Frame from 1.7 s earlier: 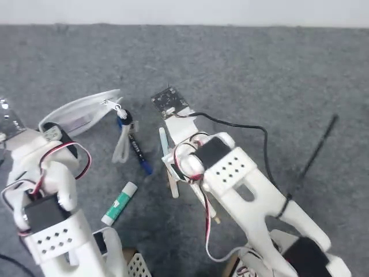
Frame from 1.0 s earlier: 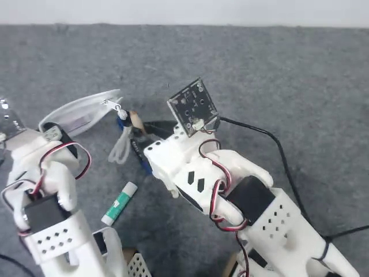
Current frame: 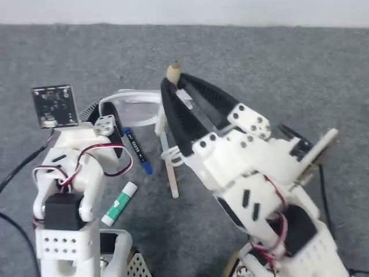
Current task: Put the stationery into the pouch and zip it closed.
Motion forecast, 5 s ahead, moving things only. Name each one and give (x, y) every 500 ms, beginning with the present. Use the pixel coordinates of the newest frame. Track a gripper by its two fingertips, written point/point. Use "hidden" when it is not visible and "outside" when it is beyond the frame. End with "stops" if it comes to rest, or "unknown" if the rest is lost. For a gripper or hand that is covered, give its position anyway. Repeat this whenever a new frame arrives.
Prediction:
translucent white zip pouch: (141, 107) (142, 108) (143, 108) (144, 108) (145, 108) (138, 108) (102, 106) (73, 107) (59, 110) (62, 111) (62, 111)
coiled white cable: (180, 144) (177, 146) (174, 147) (170, 149) (174, 147) (179, 140) (153, 131) (122, 130) (98, 135) (109, 134) (109, 136)
cream pen with tan ends: (166, 100) (160, 100) (155, 101) (156, 107) (156, 111) (145, 112) (108, 111) (79, 113) (66, 117) (69, 118) (69, 118)
left gripper: (101, 100)/(107, 102) (101, 100)/(107, 102) (101, 100)/(107, 103) (102, 101)/(108, 103) (104, 103)/(110, 105) (96, 104)/(102, 105) (60, 110)/(66, 109) (32, 117)/(38, 115) (19, 122)/(25, 120) (22, 123)/(29, 122) (22, 123)/(29, 122)
right gripper: (164, 79)/(180, 74) (157, 84)/(171, 79) (152, 90)/(163, 85) (151, 100)/(163, 92) (152, 105)/(168, 91) (155, 116)/(170, 101) (157, 126)/(172, 112) (156, 134)/(172, 122) (150, 144)/(168, 133) (156, 147)/(175, 138) (159, 147)/(173, 141)

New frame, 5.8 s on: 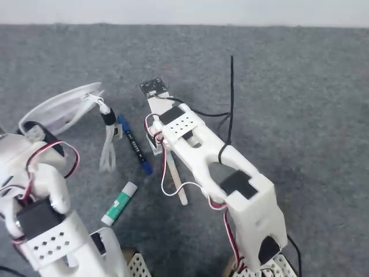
translucent white zip pouch: (62, 111) (76, 109) (90, 107) (113, 105) (130, 105) (141, 107) stops
coiled white cable: (109, 139) (118, 137) (127, 135) (154, 132) (165, 139) (171, 143) (171, 141) (172, 142) (174, 142) (176, 142) (178, 142)
cream pen with tan ends: (69, 118) (82, 115) (96, 113) (119, 109) (137, 108) (148, 110) stops
pastel blue and peach pen: (174, 171) (178, 170) (182, 169) (187, 165) (187, 162) (178, 159) (171, 149) (155, 117) (148, 110) (144, 108) (143, 109)
left gripper: (22, 123)/(29, 122) (36, 119)/(42, 117) (49, 114)/(55, 113) (71, 107)/(77, 106) (88, 103)/(94, 103) (99, 103)/(105, 103) stops
right gripper: (163, 149)/(170, 146) (166, 145)/(173, 142) (168, 142)/(177, 138) (173, 135)/(182, 129) (171, 130)/(183, 123) (162, 127)/(175, 119) (159, 118)/(173, 110) (152, 96)/(169, 89) (145, 94)/(160, 87) (137, 98)/(148, 90) (133, 102)/(145, 91)

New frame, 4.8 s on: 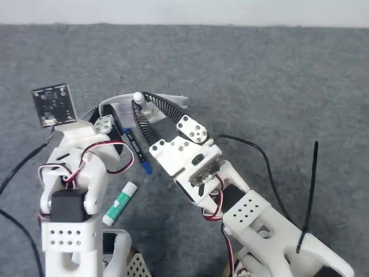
translucent white zip pouch: (142, 110) (142, 110) (142, 110) (109, 110) (75, 110) (48, 111) (32, 115) stops
coiled white cable: (178, 141) (178, 142) (179, 143) (152, 137) (124, 130) (102, 127) (90, 130) (92, 129) (91, 129) (84, 132) (81, 135)
cream pen with tan ends: (148, 112) (148, 112) (148, 112) (115, 114) (81, 116) (54, 120) (39, 126) stops
pastel blue and peach pen: (142, 107) (144, 111) (145, 114) (115, 114) (83, 115) (58, 117) (43, 123) stops
blue and black marker: (134, 144) (134, 144) (134, 144) (134, 144) (134, 144) (134, 144) (134, 144) (134, 144) (134, 144) (145, 144) (161, 147)
left gripper: (100, 104)/(106, 105) (100, 104)/(106, 105) (100, 104)/(106, 105) (69, 112)/(75, 112) (36, 120)/(42, 119) (11, 128)/(17, 126) (0, 135)/(5, 133) stops
right gripper: (133, 100)/(142, 92) (134, 104)/(149, 89) (135, 109)/(154, 88) (137, 121)/(156, 101) (140, 133)/(158, 114) (137, 142)/(156, 125) (127, 147)/(146, 131) (125, 150)/(144, 137) (129, 152)/(145, 142) (141, 149)/(152, 142) (155, 147)/(164, 142)

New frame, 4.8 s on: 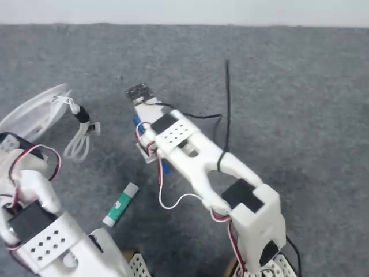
translucent white zip pouch: (32, 115) (32, 115) (32, 115) (32, 115) (32, 115) (33, 115) (41, 114) (79, 105) (110, 102) (124, 104) (129, 106)
coiled white cable: (80, 134) (83, 133) (86, 130) (89, 129) (91, 129) (87, 134) (93, 135) (126, 130) (154, 131) (161, 137) (163, 141)
cream pen with tan ends: (39, 126) (39, 126) (39, 126) (39, 126) (39, 126) (40, 126) (48, 124) (85, 112) (116, 108) (129, 109) (133, 111)
pastel blue and peach pen: (43, 123) (43, 123) (43, 123) (43, 123) (43, 123) (44, 123) (52, 120) (88, 110) (121, 105) (134, 106) (139, 108)
blue and black marker: (151, 144) (166, 152) (174, 160) (175, 160) (178, 158) (178, 159) (178, 161) (182, 157) (197, 156) (217, 150) (211, 136)
left gripper: (0, 135)/(5, 133) (0, 135)/(5, 133) (0, 135)/(5, 133) (0, 135)/(5, 133) (0, 135)/(5, 133) (0, 135)/(5, 133) (7, 131)/(13, 128) (39, 114)/(46, 112) (68, 103)/(74, 102) (82, 102)/(88, 101) (87, 103)/(93, 103)
right gripper: (148, 147)/(156, 143) (156, 149)/(167, 143) (157, 152)/(172, 144) (150, 155)/(168, 145) (163, 143)/(178, 136) (167, 144)/(177, 140) (168, 142)/(176, 139) (170, 132)/(178, 128) (184, 127)/(194, 123) (204, 119)/(218, 114) (199, 102)/(215, 98)

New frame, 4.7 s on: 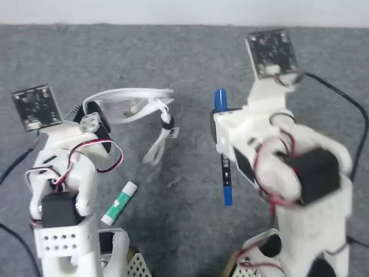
translucent white zip pouch: (127, 106) (130, 107) (132, 107) (132, 108) (132, 109) (132, 109) (130, 111) (127, 111) (121, 110) (97, 109) (67, 110)
coiled white cable: (160, 139) (165, 142) (168, 145) (167, 147) (167, 143) (171, 144) (168, 148) (166, 146) (165, 140) (133, 136) (105, 134)
cream pen with tan ends: (131, 110) (135, 111) (137, 113) (137, 113) (137, 115) (134, 117) (132, 119) (128, 119) (122, 118) (97, 118) (70, 122)
pastel blue and peach pen: (137, 107) (140, 109) (142, 110) (142, 111) (142, 113) (141, 114) (138, 116) (134, 116) (127, 115) (102, 115) (74, 119)
blue and black marker: (224, 147) (202, 128) (177, 105) (142, 69) (137, 83) (138, 109) (139, 113) (138, 116) (132, 115) (107, 114) (80, 116)
left gripper: (85, 102)/(91, 102) (88, 103)/(94, 103) (91, 103)/(97, 103) (91, 103)/(97, 103) (92, 103)/(97, 103) (92, 103)/(97, 103) (90, 105)/(95, 105) (87, 106)/(92, 106) (80, 107)/(86, 107) (55, 112)/(61, 110) (28, 120)/(34, 118)
right gripper: (212, 114)/(227, 110) (190, 94)/(206, 89) (166, 71)/(183, 67) (134, 38)/(152, 33) (128, 65)/(142, 59) (130, 103)/(140, 95) (134, 109)/(143, 101) (139, 113)/(154, 97) (148, 126)/(167, 105) (132, 167)/(148, 145) (119, 194)/(135, 172)

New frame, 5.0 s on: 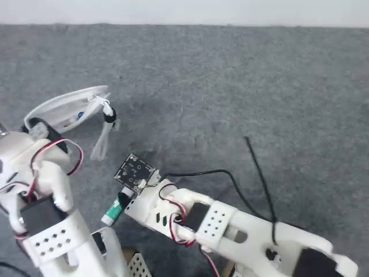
coiled white cable: (105, 134) (106, 134) (115, 133) (112, 133) (114, 130) (118, 130) (115, 132) stops
green and white glue stick: (119, 204) (119, 204) (123, 205) (125, 205) (125, 205) (129, 209) (136, 215) (137, 217) (134, 216) (132, 215) (133, 211)
right gripper: (119, 194)/(135, 172) (108, 188)/(133, 173) (127, 195)/(144, 178) (137, 199)/(151, 181) (126, 192)/(148, 185) (134, 199)/(150, 184) (141, 207)/(152, 188) (144, 212)/(151, 193) (143, 216)/(147, 198) (143, 220)/(143, 202) (143, 216)/(143, 204)

